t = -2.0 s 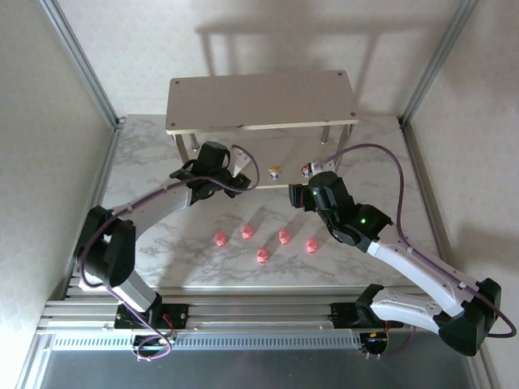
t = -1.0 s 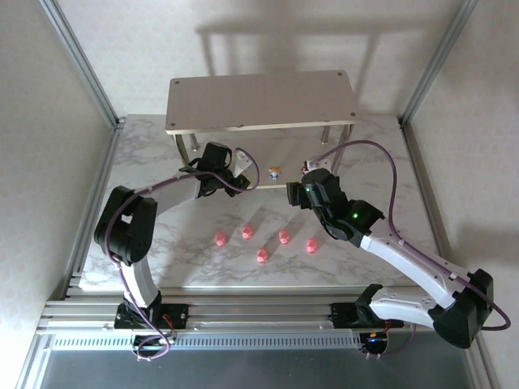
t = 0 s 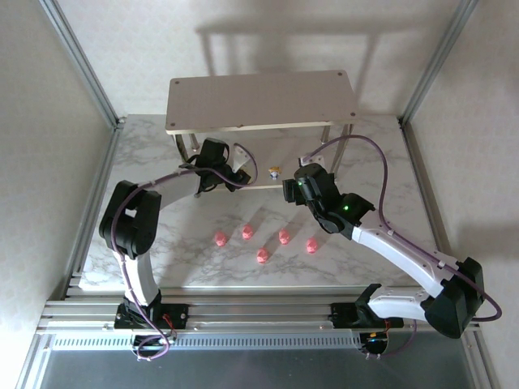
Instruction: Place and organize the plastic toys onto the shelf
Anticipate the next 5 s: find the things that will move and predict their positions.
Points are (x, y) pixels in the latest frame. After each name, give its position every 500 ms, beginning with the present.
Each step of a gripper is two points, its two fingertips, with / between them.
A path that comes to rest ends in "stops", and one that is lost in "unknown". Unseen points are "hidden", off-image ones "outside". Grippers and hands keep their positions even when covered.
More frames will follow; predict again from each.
robot's left gripper: (243, 172)/(249, 177) (241, 171)/(247, 178) (239, 171)/(246, 178) (239, 171)/(247, 180) (239, 171)/(247, 179) (238, 165)/(246, 174) (237, 163)/(245, 171) (251, 176)/(260, 185) (216, 169)/(232, 172) (215, 168)/(231, 170) (213, 167)/(228, 168)
robot's right gripper: (291, 182)/(318, 178) (290, 181)/(316, 178) (289, 181)/(316, 178) (289, 181)/(316, 178) (288, 181)/(315, 177) (287, 181)/(315, 177) (292, 182)/(320, 179) (313, 206)/(340, 206) (312, 245)/(329, 246) (305, 244)/(319, 245) (307, 243)/(317, 244)

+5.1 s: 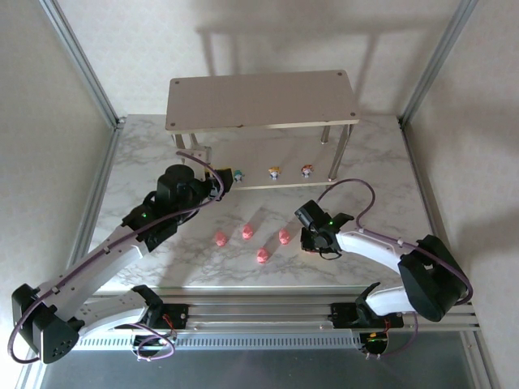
pink toy pig: (311, 246) hidden (349, 119) hidden hidden hidden hidden hidden (325, 100) stops
robot's left gripper: (212, 166)/(228, 168) (209, 156)/(225, 158) (209, 124)/(226, 124) (211, 126)/(227, 127) (212, 127)/(229, 127) (211, 126)/(228, 127) (210, 127)/(226, 127) (207, 157)/(223, 158) (205, 195)/(220, 195) (201, 192)/(217, 192) (202, 191)/(218, 191)
robot's right gripper: (308, 243)/(316, 244) (317, 217)/(324, 218) (344, 109)/(352, 110) (334, 99)/(342, 99) (325, 102)/(332, 102) (321, 98)/(330, 98) (314, 98)/(335, 100) (336, 106)/(364, 109) (308, 215)/(328, 213) (280, 246)/(299, 245) (274, 241)/(292, 240)

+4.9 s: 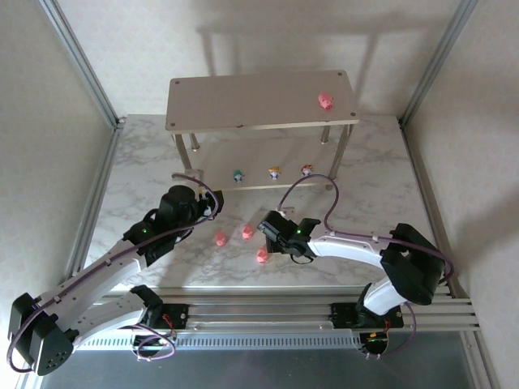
robot's left gripper: (202, 191)/(218, 191) (199, 193)/(216, 194) (198, 193)/(215, 193) (199, 193)/(215, 193) (205, 164)/(222, 164) (217, 156)/(234, 157) (214, 155)/(230, 156) (212, 155)/(228, 156) (210, 156)/(226, 157) stops
robot's right gripper: (274, 241)/(292, 240) (277, 237)/(293, 236) (278, 234)/(289, 234) (283, 235)/(288, 235) (295, 171)/(301, 171) (303, 108)/(310, 108) (295, 96)/(302, 95) (292, 98)/(299, 98) (290, 98)/(296, 98) stops

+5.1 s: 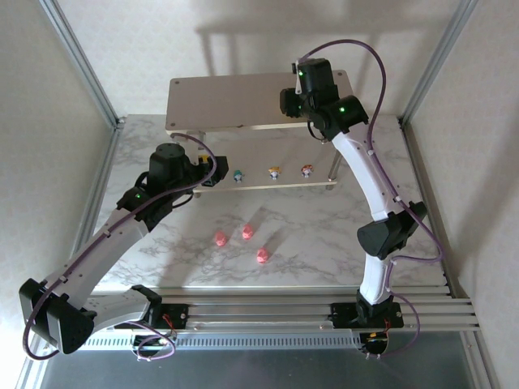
pink toy pig: (220, 239) (220, 239) (220, 239) (220, 239) (220, 239) hidden hidden hidden hidden hidden (218, 160)
robot's left gripper: (208, 157)/(224, 158) (206, 157)/(223, 158) (204, 156)/(221, 157) (196, 183)/(211, 183) (192, 205)/(208, 205) (208, 234)/(224, 233) (209, 245)/(226, 243) (213, 240)/(230, 238) (216, 236)/(230, 235) (219, 235)/(225, 235) (227, 199)/(233, 199)
robot's right gripper: (287, 99)/(300, 98) (283, 99)/(301, 99) (287, 101)/(310, 100) (283, 132)/(307, 126) (267, 247)/(286, 240) (266, 245)/(290, 241) (281, 225)/(306, 223) (286, 220)/(311, 218) (290, 217)/(315, 216) stops

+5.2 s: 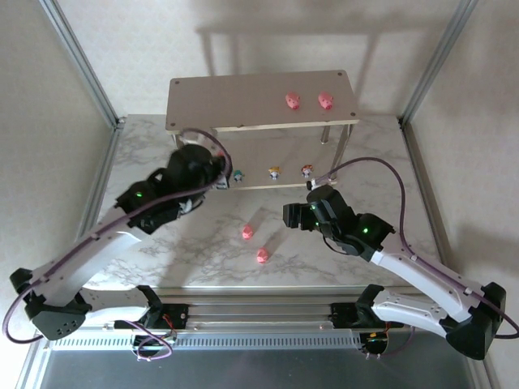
pink toy pig: (218, 160) hidden hidden hidden hidden hidden (195, 106) stops
robot's left gripper: (219, 158)/(226, 158) (192, 103)/(199, 103) (189, 101)/(196, 101) (191, 103)/(200, 103) (188, 105)/(206, 104) (171, 91)/(195, 88) (195, 169)/(214, 171) (200, 191)/(220, 193) (189, 189)/(210, 190) (182, 189)/(203, 190) (185, 184)/(206, 184)
robot's right gripper: (288, 209)/(313, 208) (283, 197)/(308, 194) (280, 196)/(306, 193) (279, 195)/(305, 192) (279, 195)/(305, 191) (279, 195)/(305, 191) (266, 231)/(289, 227) (257, 257)/(277, 254) (253, 256)/(270, 253) (259, 254)/(267, 254) (262, 228)/(269, 226)

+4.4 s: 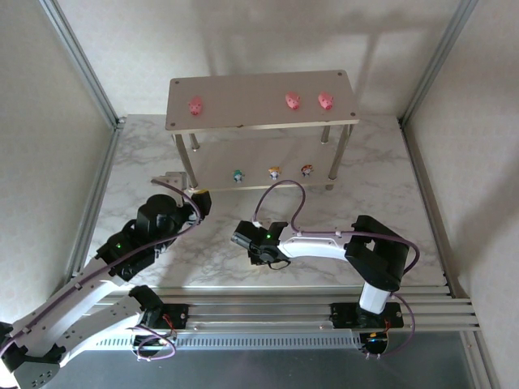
robot's left gripper: (183, 189)/(204, 190) (184, 189)/(205, 189) (189, 159)/(210, 160) (191, 159)/(213, 159) (193, 158)/(215, 159) (194, 158)/(215, 159) (192, 157)/(214, 158) (191, 157)/(213, 157) (190, 158)/(212, 158) (193, 164)/(214, 165) (207, 214)/(225, 215)
robot's right gripper: (258, 255)/(268, 254) (263, 242)/(270, 240) (267, 133)/(276, 130) (259, 102)/(268, 99) (258, 107)/(266, 104) (263, 103)/(271, 100) (257, 100)/(268, 97) (255, 101)/(268, 98) (249, 103)/(270, 97) (240, 91)/(269, 84) (297, 105)/(329, 97)

